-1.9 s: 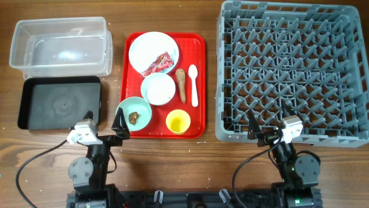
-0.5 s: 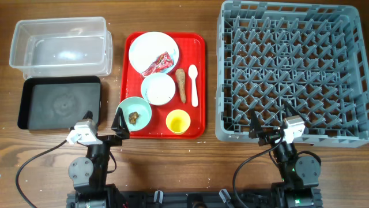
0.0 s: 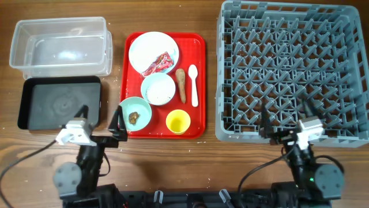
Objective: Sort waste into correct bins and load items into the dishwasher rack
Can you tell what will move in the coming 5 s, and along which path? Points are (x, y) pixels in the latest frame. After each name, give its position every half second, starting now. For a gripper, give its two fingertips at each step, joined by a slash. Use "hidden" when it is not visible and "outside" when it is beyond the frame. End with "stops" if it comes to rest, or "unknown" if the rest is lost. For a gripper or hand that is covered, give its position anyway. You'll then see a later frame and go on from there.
red wrapper: (159, 64) (159, 64) (159, 64) (157, 61) (113, 52) (75, 47) (80, 54) (80, 54) (80, 54) (80, 54) hidden
white napkin: (153, 44) (153, 44) (153, 44) (156, 44) (156, 42) (155, 42) (146, 43) (106, 49) (74, 54) stops
robot's left gripper: (88, 106)/(119, 106) (86, 48)/(120, 51) (141, 50)/(163, 61) (148, 53)/(162, 64) (139, 35)/(139, 35) (61, 38)/(75, 32) (76, 25)/(104, 20) (122, 16)/(148, 18) (152, 39)/(169, 43) (159, 46)/(159, 46) (116, 16)/(116, 16)
robot's right gripper: (263, 103)/(300, 94) (262, 79)/(298, 66) (247, 80)/(276, 72) (245, 80)/(274, 73) stops

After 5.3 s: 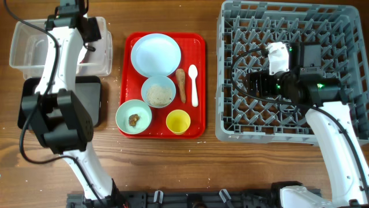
light blue bowl: (159, 91) (159, 91) (159, 91) (159, 91) (159, 90) (154, 88) (128, 91) (101, 95) (80, 94) (67, 88) (55, 81)
white rice: (159, 95) (159, 95) (159, 95) (159, 95) (159, 94) (154, 93) (127, 96) (99, 100) (80, 103) (72, 105) (65, 107)
robot's left gripper: (80, 37)/(92, 34) (74, 44)/(104, 38) (151, 73)/(178, 74) (168, 86)/(180, 86) (172, 86)/(179, 86) (176, 89)/(176, 89) (162, 80)/(162, 80) (109, 82)/(109, 82) (77, 84)/(77, 84) (53, 77)/(53, 77) (37, 73)/(37, 73)

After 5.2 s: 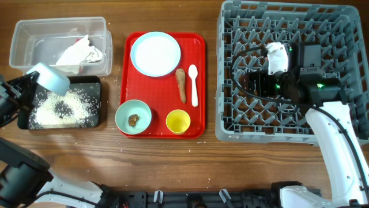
light blue bowl: (50, 79) (60, 75) (114, 74) (148, 87) (153, 89) (154, 88) (156, 88) stops
mint green bowl: (134, 117) (134, 117) (134, 117) (133, 118) (133, 118) (133, 118) (132, 107) (83, 90) (67, 78) (82, 67) (125, 99)
brown food scrap: (134, 120) (134, 120) (134, 120) (133, 121) (133, 121) (133, 121) (130, 111) hidden (73, 102) (67, 113) (66, 116)
robot's left gripper: (38, 73)/(38, 73) (57, 69)/(57, 69) (125, 69)/(125, 69) (168, 91)/(168, 91) (145, 89)/(170, 88) (148, 114)/(154, 113) (152, 110)/(152, 110) (87, 78)/(87, 78) (58, 70)/(58, 70) (69, 57)/(69, 57) (146, 94)/(146, 94)

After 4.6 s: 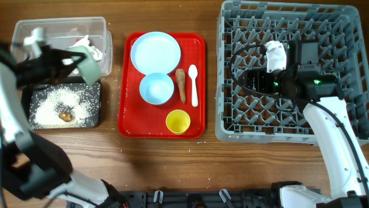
mint green bowl: (86, 65) (134, 107) (134, 111) (134, 114) stops
yellow cup: (178, 122) (178, 122) (178, 122) (178, 122) (178, 122) (182, 112) (179, 78) (177, 76) (183, 72) (200, 62) (229, 58)
robot's left gripper: (86, 57)/(86, 57) (152, 103)/(152, 103) (147, 110)/(151, 110) (163, 109)/(176, 110) (165, 118)/(171, 119) (173, 119)/(173, 119) (170, 82)/(170, 82) (170, 81)/(170, 81) (170, 81)/(170, 81) (170, 81)/(170, 80) (147, 89)/(150, 87)
robot's right gripper: (240, 79)/(266, 75) (239, 77)/(265, 72) (239, 77)/(265, 73) (239, 78)/(265, 74) (239, 78)/(265, 74) (237, 77)/(263, 74) (209, 75)/(215, 59) (192, 78)/(193, 62) (182, 83)/(182, 72) (198, 72)/(198, 64) (224, 67)/(236, 68)

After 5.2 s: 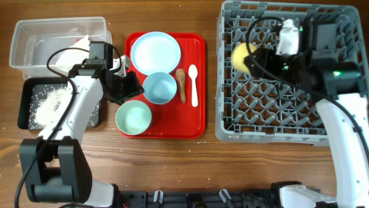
yellow cup: (244, 58) (258, 46) (255, 69) (251, 92) (257, 95) stops
robot's left gripper: (139, 92)/(143, 91) (136, 93)/(139, 92) (136, 95)/(139, 94) (136, 98)/(139, 97) (136, 98)/(139, 97) (136, 98)/(139, 97) (136, 98)/(139, 97) (134, 98)/(138, 97) stops
robot's right gripper: (248, 60)/(266, 63) (253, 45)/(271, 48) (242, 85)/(261, 86) (242, 87)/(261, 89) (248, 93)/(266, 95) (245, 96)/(270, 100) (240, 71)/(266, 74) (180, 67)/(202, 65) (174, 71)/(196, 69) (170, 72)/(192, 71) (166, 83)/(180, 84)

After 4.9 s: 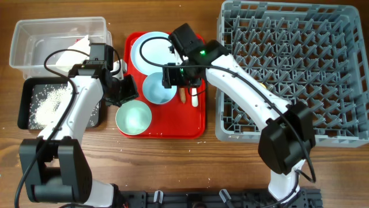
light blue bowl: (160, 88) (160, 88) (157, 88) (159, 90) (210, 31) hidden hidden hidden (265, 21) (252, 39) (249, 42)
robot's left gripper: (133, 97)/(138, 95) (122, 96)/(130, 93) (119, 98)/(133, 92) (119, 98)/(133, 92) (114, 100)/(138, 90) (113, 100)/(138, 90) (111, 100)/(135, 89) stops
robot's right gripper: (164, 83)/(181, 83) (168, 90)/(178, 91) (170, 95)/(177, 95) (175, 90)/(176, 91) (258, 32)/(258, 32) (298, 10)/(298, 10) (295, 12)/(295, 12) (290, 10)/(290, 10) (274, 19)/(274, 19) (241, 30)/(265, 16) (212, 20)/(244, 5)

